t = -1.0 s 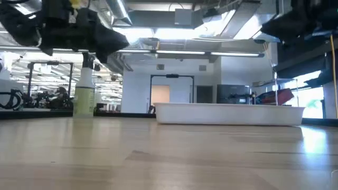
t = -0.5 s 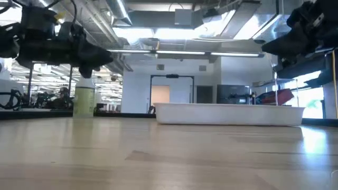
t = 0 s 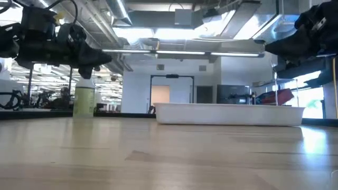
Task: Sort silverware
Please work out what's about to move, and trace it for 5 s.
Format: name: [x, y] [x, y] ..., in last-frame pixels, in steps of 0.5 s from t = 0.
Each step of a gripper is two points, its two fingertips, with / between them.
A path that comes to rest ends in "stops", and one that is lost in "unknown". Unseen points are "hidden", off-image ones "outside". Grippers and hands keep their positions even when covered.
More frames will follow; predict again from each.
left gripper: [111, 59]/[110, 59] [110, 62]/[109, 62] [104, 91]/[101, 92] [99, 80]/[97, 80] [95, 68]/[93, 69] [93, 63]/[92, 64] stops
right gripper: [265, 48]/[267, 47] [275, 46]/[277, 46] stops

